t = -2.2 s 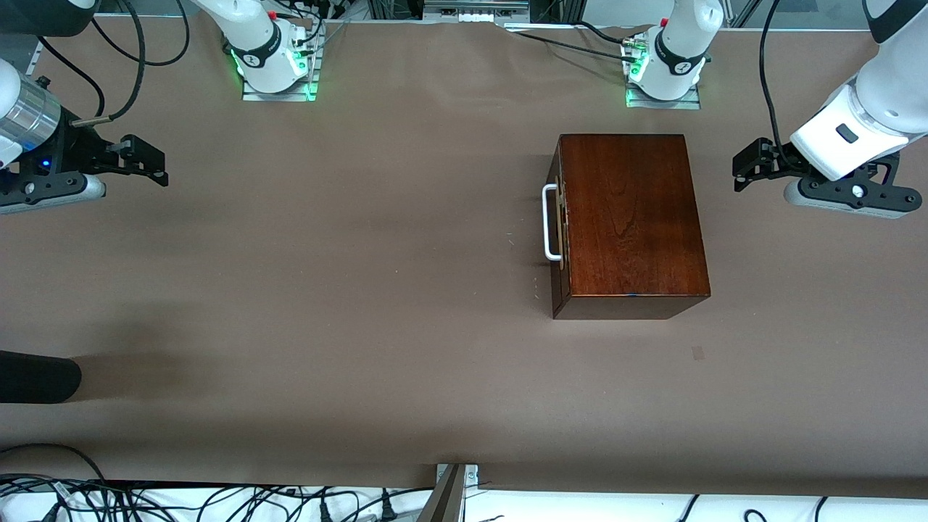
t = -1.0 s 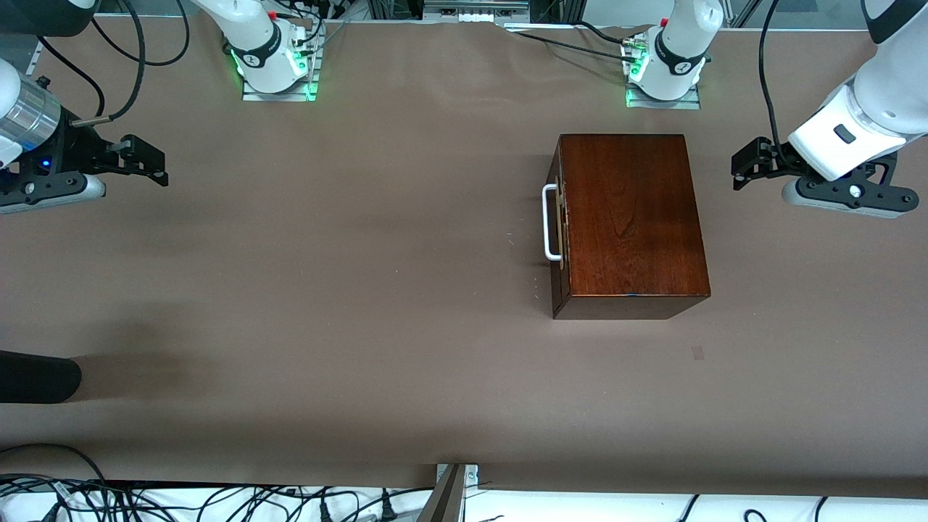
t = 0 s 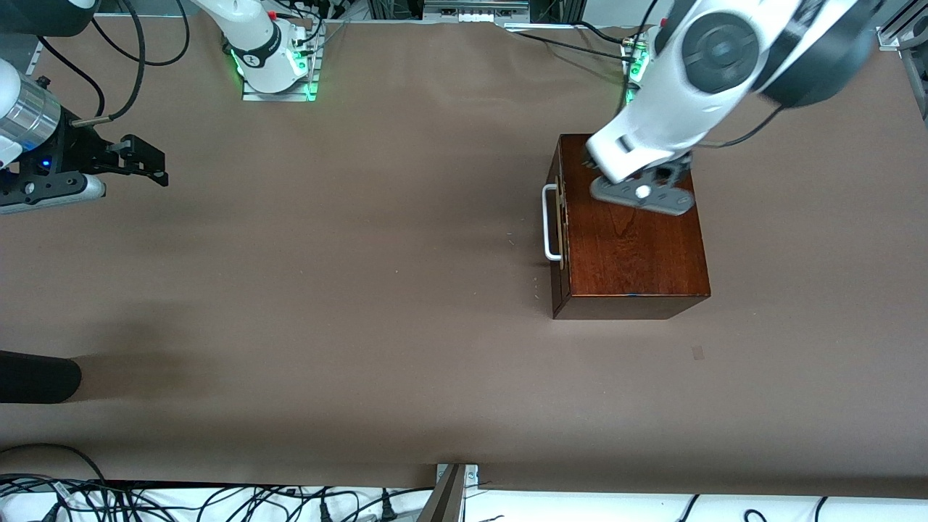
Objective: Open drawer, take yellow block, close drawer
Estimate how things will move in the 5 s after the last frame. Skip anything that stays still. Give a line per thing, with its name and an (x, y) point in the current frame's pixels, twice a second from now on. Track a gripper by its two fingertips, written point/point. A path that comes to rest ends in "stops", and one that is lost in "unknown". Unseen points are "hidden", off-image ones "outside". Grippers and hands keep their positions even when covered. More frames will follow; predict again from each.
wooden drawer with white handle: (622, 223) (622, 223) (622, 223) (622, 223) (610, 223) (596, 223) (581, 223) (565, 223) stops
robot's left gripper: (600, 166)/(653, 177) (531, 201)/(578, 208) (514, 214)/(558, 217) (508, 224)/(549, 224) (507, 228)/(547, 226) (490, 224)/(530, 222) (467, 221)/(506, 219) (448, 218)/(488, 217) (469, 203)/(514, 201) (578, 223)/(632, 223) (703, 238)/(766, 243)
robot's right gripper: (106, 191)/(163, 181) (106, 190)/(163, 181) (106, 190)/(163, 181) (106, 190)/(163, 181) (106, 190)/(163, 181) (106, 190)/(163, 181) (105, 190)/(162, 181) (104, 190)/(161, 182) (105, 191)/(162, 181) (133, 194)/(189, 179) (200, 212)/(249, 185)

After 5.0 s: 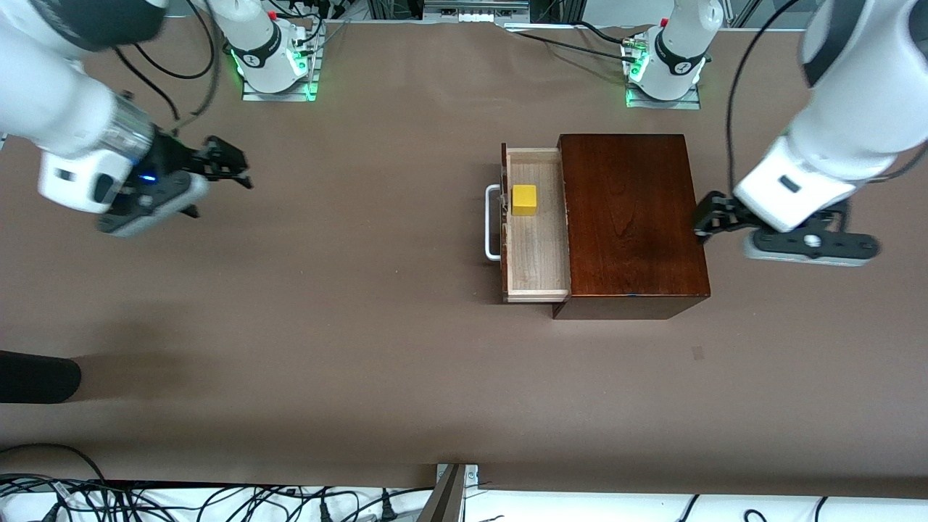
yellow block: (523, 200) (523, 200) (523, 200) (523, 200) (523, 201) (523, 203) (520, 208) (496, 216) (456, 233) (340, 281) (258, 286)
robot's left gripper: (703, 238)/(766, 243) (739, 220)/(802, 221) (741, 213)/(805, 215) (739, 209)/(803, 211) (770, 202)/(831, 205) (759, 183)/(820, 186) stops
robot's right gripper: (200, 212)/(249, 185) (318, 193)/(355, 155) (450, 198)/(468, 157) (509, 215)/(515, 177) (526, 217)/(529, 182) (524, 223)/(526, 189) (523, 220)/(524, 200) (521, 217)/(524, 195) (450, 248)/(463, 223) (321, 296)/(345, 272) (231, 296)/(257, 278)

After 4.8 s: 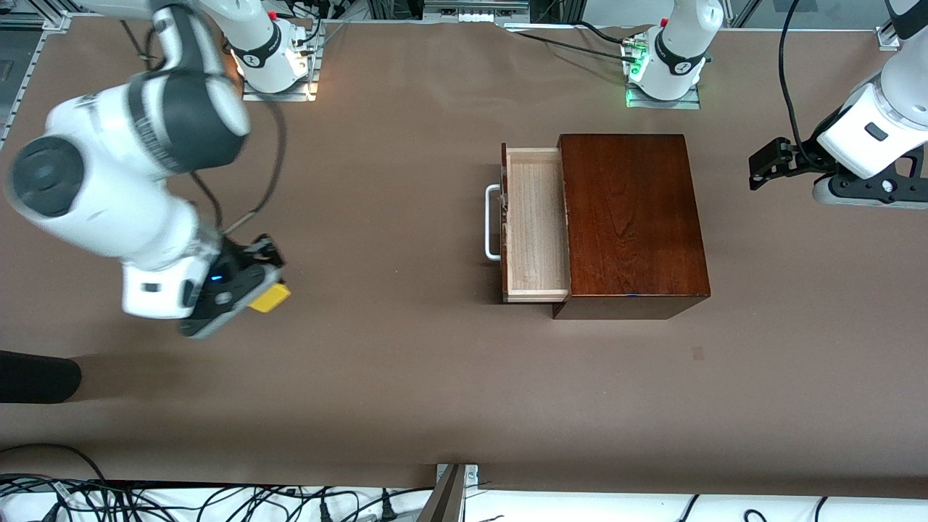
wooden drawer with white handle: (564, 223) (564, 223) (564, 223) (564, 223) (564, 223) (564, 223) (568, 223) (572, 223) (576, 223) (602, 223) (614, 223)
yellow block: (267, 291) (241, 272) (244, 249) (254, 233) (262, 232) (270, 231) stops
robot's left gripper: (753, 183)/(814, 187) (753, 183)/(813, 187) (732, 172)/(791, 178) (630, 148)/(678, 174) (572, 163)/(593, 209) (506, 196)/(505, 241) (466, 182)/(456, 222) (483, 193)/(471, 230) (495, 195)/(487, 233) (528, 204)/(525, 244) (534, 206)/(530, 246)
robot's right gripper: (248, 300)/(275, 281) (222, 278)/(247, 265) (230, 253)/(254, 246) (244, 236)/(266, 233) (255, 231)/(277, 230) (260, 234)/(281, 232) (258, 235)/(283, 233) (227, 243)/(266, 238) (202, 235)/(245, 228) (157, 206)/(209, 200) (125, 184)/(182, 177)

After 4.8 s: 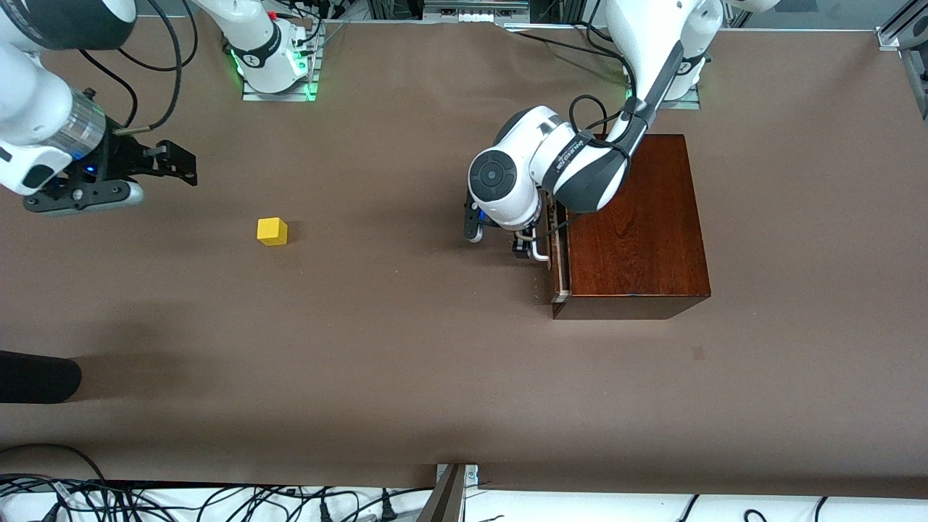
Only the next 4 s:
robot's left gripper: (532, 206)/(529, 246) (540, 206)/(536, 246) (542, 206)/(538, 246) (544, 206)/(540, 246) (534, 193)/(534, 236) (601, 187)/(624, 232) (691, 179)/(742, 212) (756, 220)/(821, 222) (762, 205)/(821, 203)
robot's right gripper: (139, 189)/(193, 182) (116, 177)/(173, 171) (98, 156)/(155, 152) (93, 181)/(152, 177) (92, 192)/(151, 188) stops

